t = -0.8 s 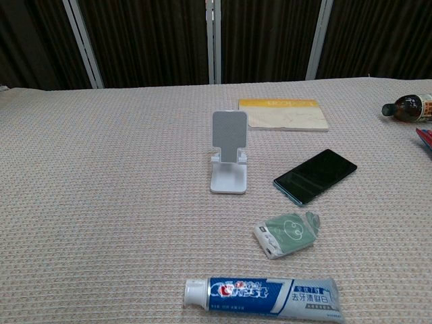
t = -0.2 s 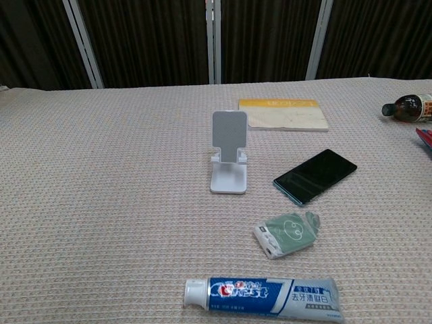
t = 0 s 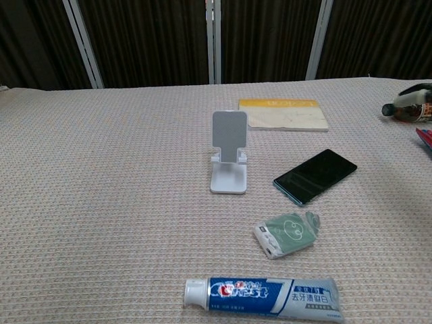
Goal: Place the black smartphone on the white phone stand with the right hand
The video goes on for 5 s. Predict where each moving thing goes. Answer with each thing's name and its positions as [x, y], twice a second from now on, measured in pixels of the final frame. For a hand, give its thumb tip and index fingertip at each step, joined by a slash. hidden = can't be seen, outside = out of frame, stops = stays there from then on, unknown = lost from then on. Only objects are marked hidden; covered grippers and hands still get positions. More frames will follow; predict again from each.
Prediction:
black smartphone: [315, 177] [315, 177] [315, 177] [318, 175] [332, 126] [304, 83] [261, 77] [239, 101] [239, 110] [232, 113] [229, 115]
right robot hand: [431, 152]/[395, 103] [346, 183]/[288, 138] [338, 193]/[282, 158] [338, 189]/[294, 161] [348, 143]/[302, 116] [319, 101]/[271, 81] [278, 98]/[228, 92] [258, 127]/[207, 127] [258, 136]/[208, 136] [257, 137]/[192, 136] [263, 130]/[187, 123]

